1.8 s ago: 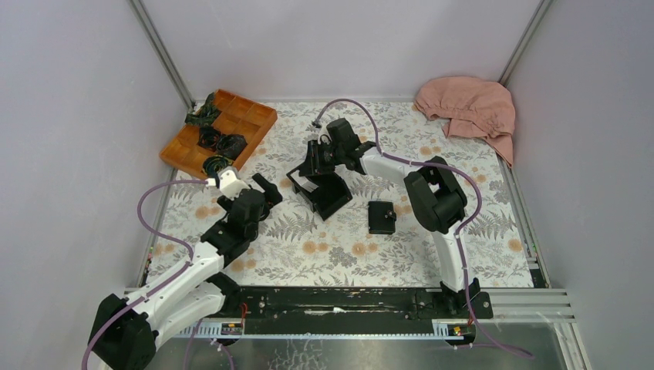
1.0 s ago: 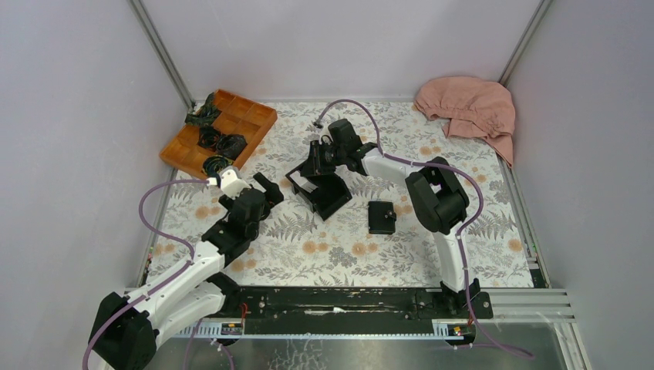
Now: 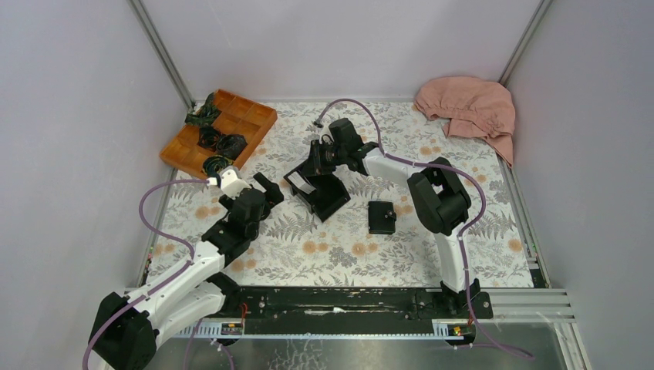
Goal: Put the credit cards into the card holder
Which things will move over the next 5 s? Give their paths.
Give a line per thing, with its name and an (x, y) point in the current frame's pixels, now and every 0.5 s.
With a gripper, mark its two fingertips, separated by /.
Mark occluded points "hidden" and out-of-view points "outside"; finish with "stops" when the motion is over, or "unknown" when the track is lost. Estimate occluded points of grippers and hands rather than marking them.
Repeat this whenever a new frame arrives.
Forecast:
pale credit card: (302, 182) (309, 179) (314, 177) (314, 179) (319, 181) (336, 187) (351, 222) (352, 235) (351, 224) (350, 213) (349, 205)
robot's left gripper: (254, 198)/(276, 184) (254, 198)/(276, 184) (255, 198)/(277, 185) (255, 199)/(278, 185) (255, 198)/(277, 184) (281, 185)/(301, 183) (325, 198)/(335, 209) (338, 213)/(343, 223) (345, 225)/(345, 226) (348, 225)/(348, 225) (344, 201)/(344, 201)
robot's right gripper: (302, 174)/(303, 174) (307, 172)/(308, 172) (314, 171)/(315, 171) (314, 173)/(314, 173) (319, 174)/(319, 174) (340, 173)/(340, 173) (353, 213)/(353, 213) (351, 223)/(351, 223) (348, 222)/(348, 222) (349, 218)/(354, 216) (359, 208)/(368, 205)

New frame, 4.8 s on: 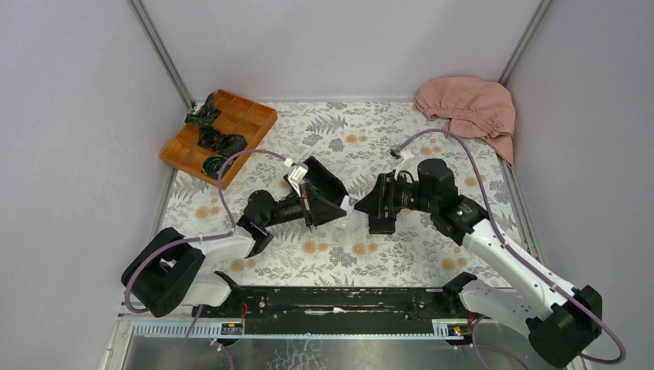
pale credit card: (348, 205) (351, 204) (354, 203) (358, 199) (376, 209) (387, 217) (388, 216) (390, 218) (395, 217) stops
robot's left gripper: (346, 208)/(346, 208) (348, 198)/(348, 198) (350, 198)/(350, 198) (349, 197)/(351, 197) (352, 205)/(362, 207) (351, 215)/(365, 219) stops
robot's right gripper: (355, 206)/(364, 202) (358, 206)/(367, 204) (355, 201)/(360, 200) (358, 202)/(358, 202) (377, 198)/(377, 198) (387, 207)/(387, 207) (386, 205)/(386, 205) (388, 209)/(388, 209) (395, 208)/(395, 208) (402, 210)/(402, 210) (400, 210)/(400, 210)

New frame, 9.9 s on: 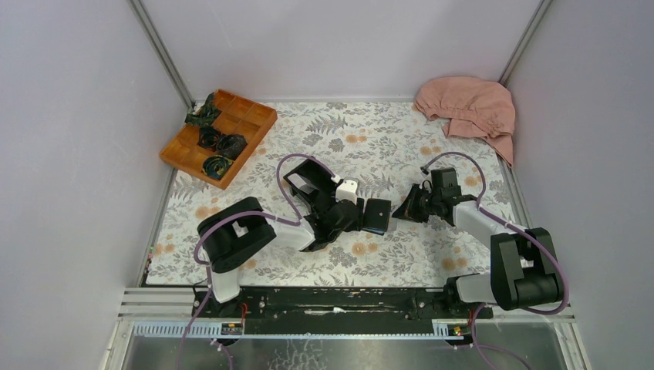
pale credit card: (391, 222) (391, 222) (391, 221) (393, 221) (395, 221) (395, 220) (393, 220) (390, 218) (379, 215) (368, 215) (366, 216)
robot's left gripper: (348, 211)/(362, 214) (349, 211)/(362, 214) (349, 212)/(362, 215) (352, 217)/(364, 220) (353, 220)/(365, 223) (353, 220)/(366, 223) (354, 222)/(366, 224) (353, 224)/(365, 227) (352, 228)/(364, 229) (344, 233)/(357, 234) (332, 248)/(346, 249)
robot's right gripper: (394, 215)/(394, 215) (394, 215)/(394, 215) (391, 214)/(391, 214) (393, 216)/(393, 216) (398, 218)/(398, 218) (395, 218)/(395, 218) (390, 215)/(390, 215) (388, 212)/(388, 212) (378, 212)/(378, 212) (372, 213)/(372, 213) (367, 213)/(367, 213)

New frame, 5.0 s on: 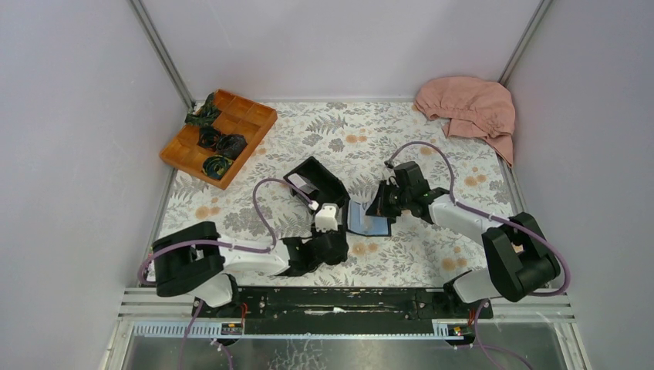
pale credit card: (366, 217) (365, 212) (366, 205) (367, 202) (368, 204) (379, 214) (380, 215) (373, 219) (368, 222) stops
robot's left gripper: (334, 246)/(347, 247) (316, 253)/(330, 256) (334, 228)/(350, 231) (340, 216)/(354, 219) (340, 218)/(348, 220) stops
robot's right gripper: (367, 213)/(367, 213) (364, 216)/(364, 216) (365, 217)/(365, 217) (365, 217)/(365, 217) (368, 219)/(368, 219) (381, 218)/(381, 218) (379, 204)/(379, 204) (371, 217)/(371, 217) stops

